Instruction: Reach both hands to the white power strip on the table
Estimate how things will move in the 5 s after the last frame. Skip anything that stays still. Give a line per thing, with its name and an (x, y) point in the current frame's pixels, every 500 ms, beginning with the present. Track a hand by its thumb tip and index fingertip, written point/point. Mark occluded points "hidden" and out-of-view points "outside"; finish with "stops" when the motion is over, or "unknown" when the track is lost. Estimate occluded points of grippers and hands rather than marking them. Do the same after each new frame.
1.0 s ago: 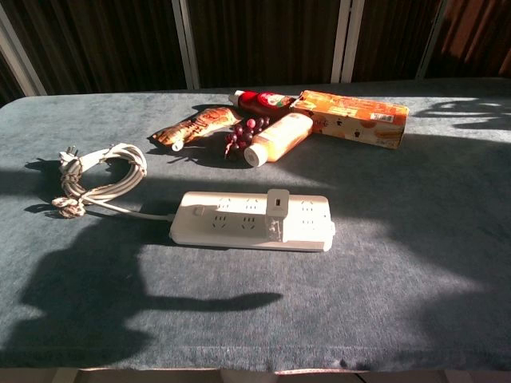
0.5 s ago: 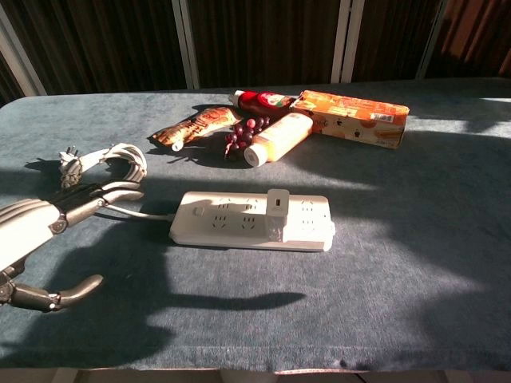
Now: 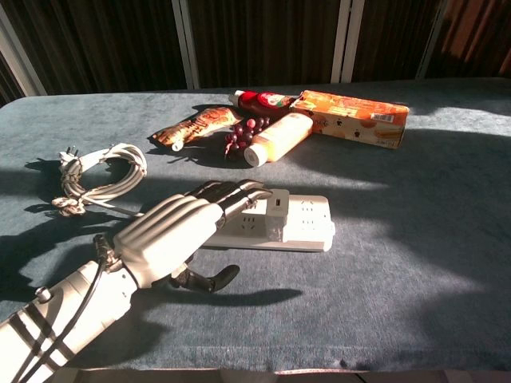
white USB charger: (277, 214) (277, 214) (277, 214) (277, 214) (278, 216) (281, 219) (278, 216) (278, 205) (250, 163) (143, 165) (66, 208)
left robot hand: (237, 267)/(272, 193) (279, 250)/(311, 180) (286, 249)/(319, 182) (287, 243)/(319, 181) (289, 244)/(314, 199) (293, 246)/(319, 201) (288, 241)/(312, 196) (288, 229)/(309, 184) (263, 186)/(282, 144) (157, 186)/(181, 148) (93, 221)/(119, 168)
right robot hand: outside outside outside outside outside (420, 253)/(346, 226) (379, 251)/(314, 227) (359, 251)/(300, 227) (377, 232)/(319, 201) (454, 183)/(397, 123) (505, 163)/(453, 88)

